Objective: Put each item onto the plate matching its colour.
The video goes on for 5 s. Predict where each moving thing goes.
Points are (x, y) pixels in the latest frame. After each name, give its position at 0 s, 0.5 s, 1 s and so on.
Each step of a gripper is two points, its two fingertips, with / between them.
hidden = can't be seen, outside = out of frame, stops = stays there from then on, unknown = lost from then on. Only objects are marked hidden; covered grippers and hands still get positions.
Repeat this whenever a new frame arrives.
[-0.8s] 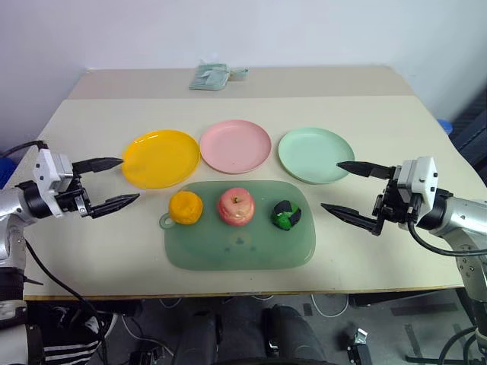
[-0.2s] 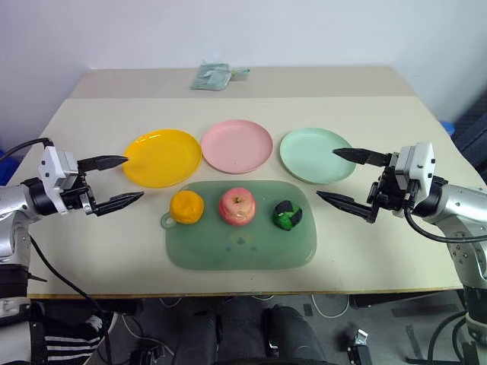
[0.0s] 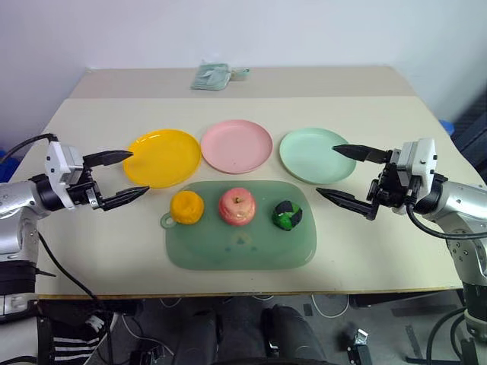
orange fruit: (186, 207) (186, 207) (186, 207) (186, 207) (175, 171) (156, 142) (155, 146) (160, 151) stops
left gripper: (134, 154)/(150, 187) (150, 164)/(164, 198) (173, 176)/(186, 208) (188, 186)/(199, 213) (171, 154)/(191, 175) (151, 129)/(173, 142) (145, 131)/(170, 142) (164, 146)/(186, 162) (196, 166)/(209, 191) (222, 181)/(229, 212) (235, 184)/(243, 217)
right gripper: (332, 148)/(316, 189) (321, 164)/(313, 207) (313, 167)/(308, 213) (310, 164)/(305, 211) (311, 151)/(303, 198) (308, 129)/(292, 171) (307, 120)/(286, 158) (304, 131)/(287, 170) (300, 149)/(288, 192) (298, 160)/(290, 204) (300, 160)/(291, 204)

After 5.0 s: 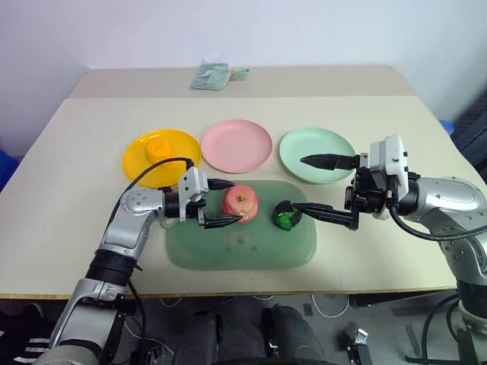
pink-red apple: (240, 204) (239, 177) (237, 151) (235, 142) stops
green and black toy vegetable: (287, 215) (287, 215) (287, 215) (287, 215) (287, 215) (287, 215) (288, 214) (290, 213) (310, 155) (320, 146) (315, 155)
left gripper: (235, 184)/(243, 217) (231, 162)/(243, 186) (226, 140)/(244, 156) (218, 133)/(242, 148) (206, 154)/(221, 178) (193, 175)/(199, 209) (193, 178)/(197, 214) (193, 178)/(198, 214) (196, 146)/(209, 178) (198, 132)/(216, 159) (199, 132)/(218, 159)
right gripper: (300, 160)/(291, 204) (304, 147)/(290, 187) (309, 135)/(289, 170) (309, 132)/(287, 164) (301, 156)/(285, 188) (293, 179)/(282, 212) (288, 192)/(277, 221) (288, 198)/(279, 221) (303, 143)/(295, 160) (316, 135)/(307, 150) (326, 135)/(302, 156)

